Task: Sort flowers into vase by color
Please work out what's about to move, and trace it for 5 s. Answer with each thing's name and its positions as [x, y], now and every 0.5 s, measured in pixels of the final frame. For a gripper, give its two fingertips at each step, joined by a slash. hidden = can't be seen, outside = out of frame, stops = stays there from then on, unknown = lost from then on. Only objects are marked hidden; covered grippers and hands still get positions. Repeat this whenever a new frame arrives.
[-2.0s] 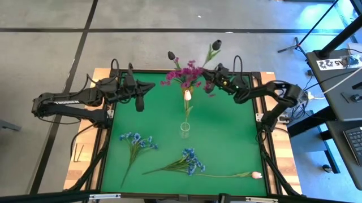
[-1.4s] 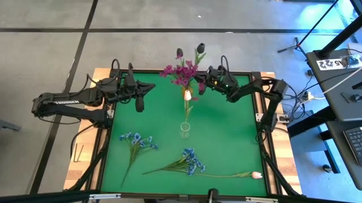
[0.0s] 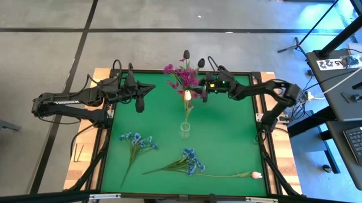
blue flower bunch: [135, 151] [135, 151] [135, 151] [135, 151] [135, 151] [135, 151] [135, 151] [135, 150] [135, 150] [138, 147] [147, 126]
robot's left gripper: [155, 86]/[155, 86] [155, 86]/[155, 86] [153, 85]/[153, 85] [156, 99]/[158, 104] [143, 115]/[146, 119] [132, 142]/[137, 145] [127, 157]/[133, 163] [128, 159]/[136, 165] [128, 162]/[135, 167] [132, 160]/[133, 160] [144, 137]/[144, 137]
robot's right gripper: [190, 88]/[191, 83] [201, 89]/[204, 83] [213, 101]/[213, 93] [213, 113]/[212, 104] [213, 114]/[212, 104] [213, 114]/[212, 104] [214, 115]/[212, 106] [214, 116]/[212, 107] [214, 118]/[212, 108] [214, 118]/[212, 108] [217, 116]/[215, 106]

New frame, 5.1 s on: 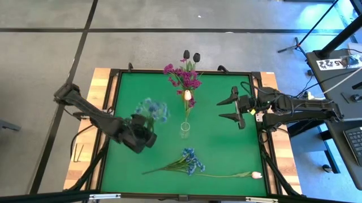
blue flower bunch: [150, 119] [169, 107] [183, 108] [184, 110] [186, 111] [186, 112] [187, 112] [191, 123] stops
robot's left gripper: [149, 131]/[149, 131] [170, 119]/[170, 119] [184, 117]/[184, 117] [188, 115]/[188, 116] [186, 117]/[187, 117] [187, 117]/[187, 118] [187, 116]/[189, 120] [180, 119]/[184, 126] [170, 122]/[173, 131] [163, 143]/[165, 152] [166, 157]/[167, 166]

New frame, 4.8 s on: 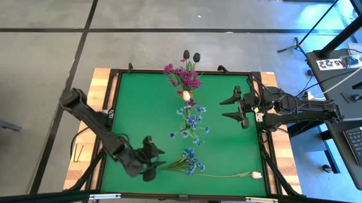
blue flower bunch: [182, 164] [182, 164] [182, 164] [182, 164] [183, 163] [184, 163] [198, 171] [214, 178] [217, 175] [201, 148] [188, 116]
robot's left gripper: [164, 154]/[165, 163] [165, 163]/[166, 171] [166, 165]/[167, 173] [168, 165]/[169, 173] [168, 168]/[168, 169] [168, 169]/[168, 169] [178, 171]/[178, 171] [189, 171]/[189, 171] [200, 171]/[200, 171] [183, 145]/[183, 145] [182, 118]/[182, 118]

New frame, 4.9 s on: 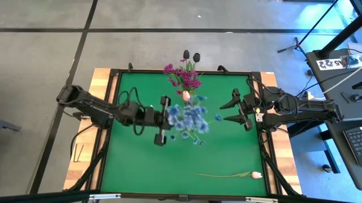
blue flower bunch: [188, 117] [187, 110] [188, 110] [189, 111] [191, 112] [194, 111] [190, 110] [188, 109] [188, 109] stops
robot's right gripper: [224, 119]/[220, 109] [223, 119]/[220, 109] [223, 118]/[220, 108] [223, 117]/[220, 107] [223, 117]/[220, 107] [222, 116]/[220, 107] [221, 117]/[217, 107] [206, 119]/[202, 110] [192, 123]/[189, 113] [187, 120]/[185, 111] [186, 117]/[186, 116]

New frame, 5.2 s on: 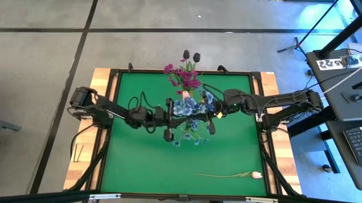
blue flower bunch: [191, 110] [191, 112] [191, 112] [190, 112] [190, 112] [188, 119] [186, 128] [187, 125] stops
robot's left gripper: [188, 115]/[188, 118] [177, 112]/[178, 117] [176, 112]/[177, 117] [175, 114]/[176, 119] [174, 114]/[175, 120] [169, 115]/[171, 121] [169, 116]/[170, 121] [165, 118]/[167, 123] [161, 134]/[161, 140] [163, 142]/[163, 148] [165, 144]/[166, 149]
robot's right gripper: [187, 118]/[186, 117] [187, 119]/[187, 118] [186, 121]/[185, 117] [188, 126]/[185, 114] [188, 124]/[186, 112] [191, 125]/[189, 114] [194, 130]/[191, 118] [211, 125]/[208, 113] [225, 154]/[222, 142] [231, 174]/[228, 163] [232, 181]/[230, 170]

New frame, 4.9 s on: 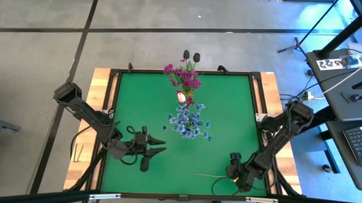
pale pink tulip: [235, 175] [241, 170] [239, 157] [231, 142] [221, 129] [212, 113] [206, 99] [197, 98] stops
robot's left gripper: [165, 144]/[166, 149] [165, 144]/[166, 149] [167, 143]/[167, 148] [172, 137]/[172, 143] [175, 126]/[175, 133] [178, 114]/[177, 119] [179, 105]/[179, 109] [183, 110]/[182, 113] [181, 105]/[181, 108] [179, 102]/[179, 106] [182, 106]/[182, 110]
robot's right gripper: [232, 181]/[230, 170] [234, 174]/[233, 169] [234, 158]/[234, 157] [230, 144]/[230, 144] [221, 141]/[221, 141] [212, 111]/[212, 111] [205, 97]/[205, 97] [196, 97]/[196, 96] [194, 98]/[194, 98] stops

